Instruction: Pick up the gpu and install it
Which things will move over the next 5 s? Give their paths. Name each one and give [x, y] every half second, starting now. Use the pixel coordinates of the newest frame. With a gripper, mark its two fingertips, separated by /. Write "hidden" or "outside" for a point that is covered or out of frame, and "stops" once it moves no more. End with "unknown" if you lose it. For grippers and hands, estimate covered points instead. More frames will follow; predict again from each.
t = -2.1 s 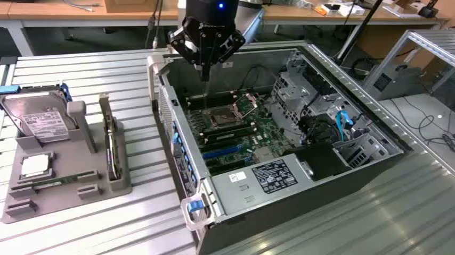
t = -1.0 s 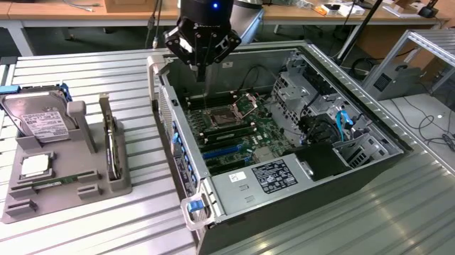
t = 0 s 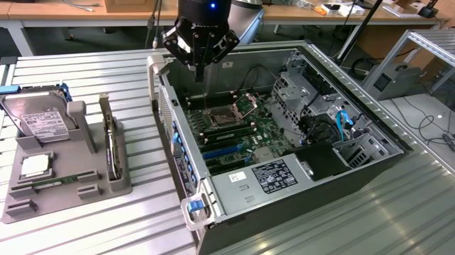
black two-finger gripper: [198, 81]/[201, 81] [197, 81]/[200, 81] [196, 81]/[200, 81] [195, 81]/[199, 81] [194, 81]/[198, 81] [193, 82]/[197, 82] [192, 82]/[196, 82] [191, 82]/[194, 82] stops

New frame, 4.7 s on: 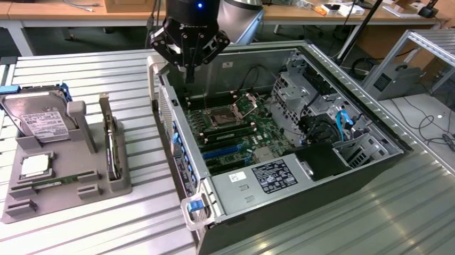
black two-finger gripper: [188, 82]/[192, 82] [187, 82]/[191, 82] [186, 82]/[190, 82] [185, 83]/[188, 83] [184, 83]/[187, 83] [183, 83]/[186, 83] [182, 83]/[185, 83] [180, 84]/[184, 83] [179, 84]/[183, 83] stops

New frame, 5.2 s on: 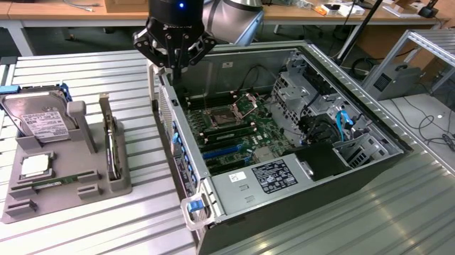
black two-finger gripper: [176, 84]/[179, 84] [174, 84]/[178, 84] [173, 84]/[176, 84] [171, 84]/[175, 84] [170, 84]/[174, 84] [169, 85]/[173, 85] [167, 85]/[171, 85] [166, 85]/[170, 85] [165, 85]/[169, 85] [162, 86]/[166, 85] [160, 86]/[164, 86]

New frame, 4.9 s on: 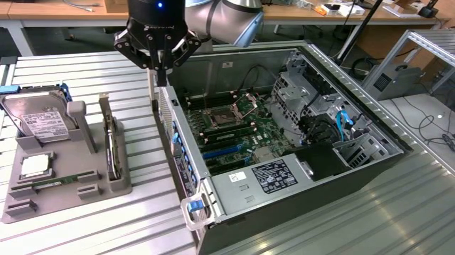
black two-finger gripper: [160, 86]/[164, 86] [158, 86]/[162, 86] [156, 87]/[160, 86] [154, 87]/[158, 86] [151, 87]/[156, 86] [150, 87]/[154, 86] [149, 87]/[153, 87] [147, 87]/[152, 87] [146, 88]/[150, 87] stops

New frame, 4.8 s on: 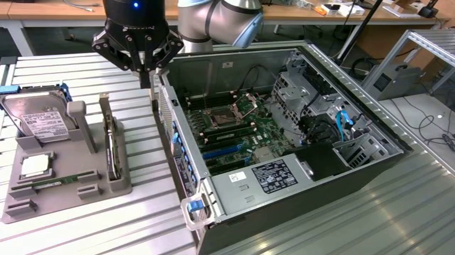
black two-finger gripper: [144, 88]/[148, 88] [142, 88]/[146, 88] [140, 88]/[144, 88] [138, 88]/[143, 88] [137, 88]/[141, 88] [135, 89]/[139, 89] [132, 89]/[137, 89] [130, 90]/[134, 89] [127, 90]/[132, 89] [125, 90]/[130, 90] [123, 90]/[128, 90]

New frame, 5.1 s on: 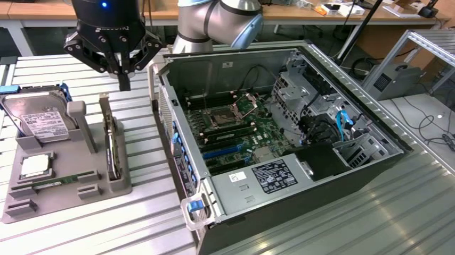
black two-finger gripper: [123, 90]/[127, 90] [123, 90]/[127, 90] [122, 90]/[127, 90] [121, 91]/[126, 90] [120, 91]/[125, 90] [119, 91]/[125, 91] [117, 92]/[126, 92] [116, 93]/[128, 92] [115, 94]/[129, 93] stops

